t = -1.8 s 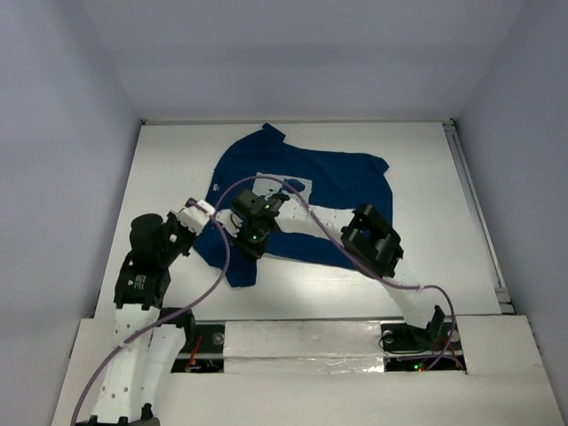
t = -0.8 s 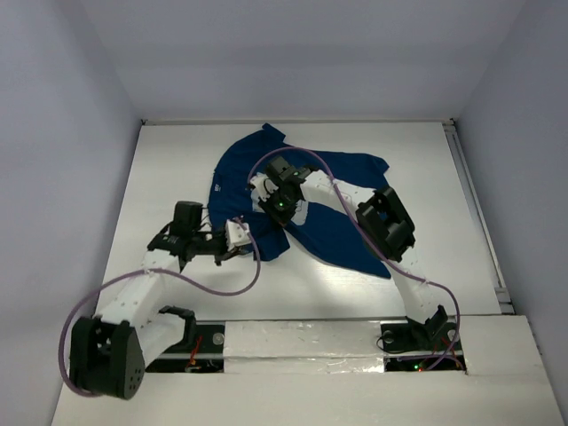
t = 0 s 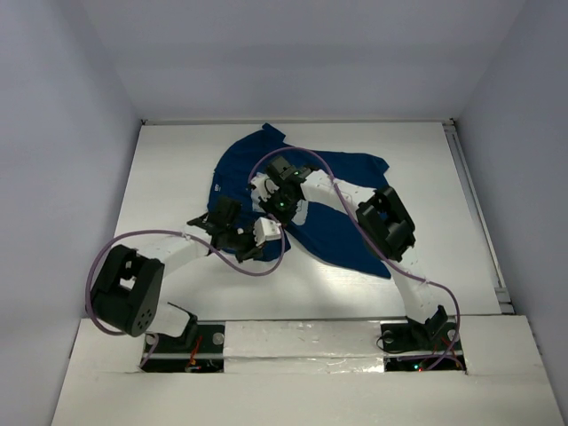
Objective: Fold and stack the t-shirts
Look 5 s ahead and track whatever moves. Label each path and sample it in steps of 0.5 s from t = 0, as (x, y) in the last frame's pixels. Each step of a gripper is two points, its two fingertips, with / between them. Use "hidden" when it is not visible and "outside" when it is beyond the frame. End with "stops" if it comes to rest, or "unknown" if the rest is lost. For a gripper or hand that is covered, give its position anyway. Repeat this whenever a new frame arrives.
blue printed t-shirt: (300, 201) (300, 201) (300, 201) (300, 201) (300, 201) (300, 201) (300, 201) (295, 206) (288, 214) stops
robot's left gripper: (262, 254)/(263, 255) (263, 250)/(263, 251) (241, 267)/(241, 268) (253, 261)/(253, 262) (254, 265)/(254, 266) (255, 253)/(256, 255) (254, 255)/(254, 257) (229, 267)/(229, 268) (198, 294)/(198, 296) (226, 181)/(226, 182) (243, 178)/(244, 178)
robot's right gripper: (275, 232)/(275, 232) (276, 231)/(276, 231) (277, 231)/(277, 231) (280, 233)/(281, 232) (319, 172)/(321, 171) (327, 177)/(328, 176) (330, 175)/(331, 174) (328, 168)/(329, 166) (322, 165)/(323, 164) (332, 174)/(334, 172) (345, 174)/(345, 174)

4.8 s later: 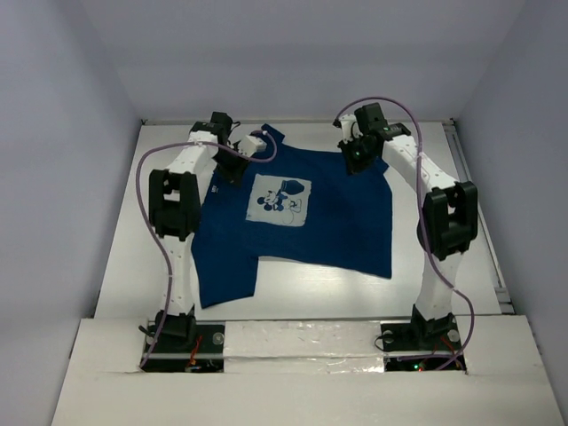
blue printed t-shirt: (288, 214) (288, 214) (287, 222) (287, 232) stops
robot's left gripper: (239, 186)/(240, 186) (245, 177)/(246, 178) (234, 207)/(235, 208) (213, 233)/(214, 234) (228, 150)/(230, 152) (242, 169)/(248, 174) (239, 161)/(246, 166) (242, 158)/(249, 163) (246, 162)/(252, 167) (248, 162)/(248, 163) (241, 170)/(242, 170)
robot's right gripper: (346, 173)/(346, 173) (343, 198)/(343, 198) (344, 213)/(344, 213) (345, 226)/(345, 226) (347, 227)/(347, 227) (345, 228)/(345, 228) stops

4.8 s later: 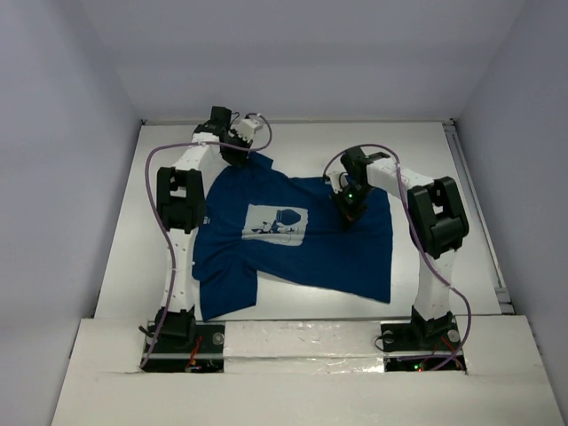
blue printed t-shirt: (288, 234) (287, 233) (288, 243) (288, 249) (288, 249) (288, 249) (288, 249) (288, 249) (288, 249) (287, 246) (285, 241)
robot's left gripper: (244, 165)/(245, 165) (242, 163)/(243, 163) (250, 266)/(250, 268) (251, 211)/(257, 232) (249, 223)/(253, 244) (248, 210)/(254, 231) (249, 223)/(253, 240) (253, 228)/(254, 231) (253, 219)/(253, 221) (240, 186)/(241, 187) (238, 154)/(239, 155)

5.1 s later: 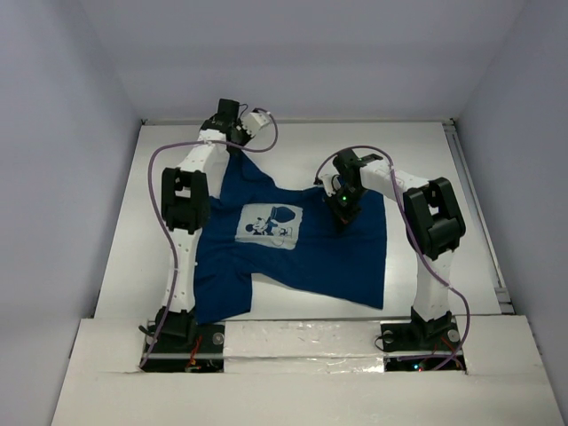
blue printed t-shirt: (284, 240) (280, 230) (275, 220) (274, 219) (273, 217) (273, 217) (273, 217) (273, 217) (273, 217) (270, 215) (267, 208)
robot's left gripper: (237, 149)/(237, 150) (224, 123)/(225, 124) (231, 109)/(232, 110) (215, 102)/(226, 113) (183, 96)/(200, 109) (205, 209)/(210, 221) (215, 248)/(218, 264) (220, 232)/(222, 235) (219, 216)/(220, 218) (220, 209)/(221, 210) (215, 191)/(216, 192)
robot's right gripper: (337, 233)/(337, 233) (337, 232)/(337, 232) (337, 230)/(337, 230) (342, 215)/(342, 215) (356, 200)/(359, 196) (356, 246)/(357, 241) (366, 276)/(366, 270) (346, 254)/(346, 254) (340, 253)/(340, 253) (336, 236)/(336, 236) (339, 224)/(339, 224)

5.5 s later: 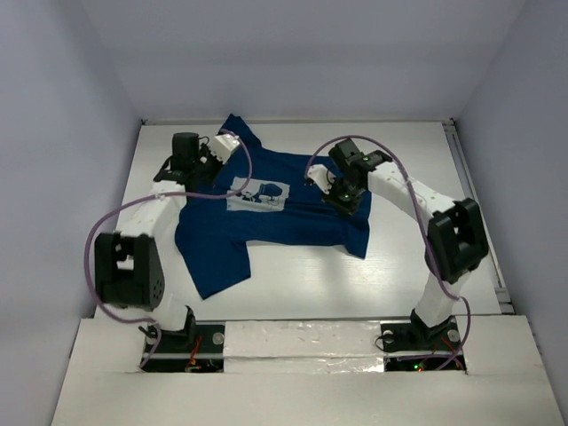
robot's left gripper: (217, 169)/(219, 171) (213, 210)/(215, 212) (210, 221)/(212, 223) (210, 222)/(212, 224) (216, 242)/(217, 245) (226, 268)/(227, 278) (230, 271)/(231, 283) (231, 275)/(232, 283) (232, 277)/(233, 281) (232, 276)/(233, 277) (223, 246)/(223, 248)
robot's right gripper: (340, 217)/(342, 214) (347, 250)/(349, 243) (342, 252)/(346, 244) (343, 251)/(347, 243) (346, 247)/(346, 247) (344, 246)/(344, 246) (344, 245)/(344, 245) (342, 244)/(342, 244) (341, 244)/(341, 244) (340, 244)/(340, 244) (351, 239)/(351, 239)

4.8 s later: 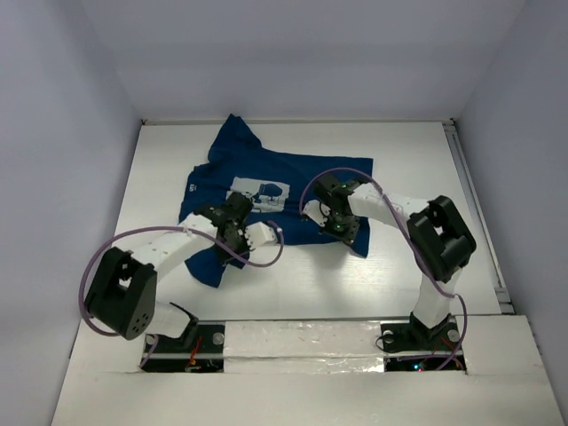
blue printed t-shirt: (265, 200) (270, 196) (274, 195) (277, 193) (278, 192) (279, 189) (280, 188) (282, 187) (284, 186) (286, 186) (288, 185)
robot's left gripper: (228, 259)/(228, 260) (217, 251)/(218, 253) (199, 236)/(199, 238) (203, 206)/(204, 208) (213, 188)/(214, 190) (212, 183)/(213, 185) (217, 177)/(218, 179) (219, 175)/(219, 177) (222, 167)/(223, 169) (225, 168)/(225, 170) (241, 157)/(241, 158)
robot's right gripper: (348, 245)/(348, 245) (357, 244)/(357, 244) (364, 259)/(364, 259) (363, 243)/(363, 243) (366, 237)/(366, 237) (362, 223)/(362, 223) (362, 217)/(362, 217) (361, 211)/(361, 211) (363, 204)/(363, 204) (361, 207)/(362, 202) (363, 210)/(364, 209)

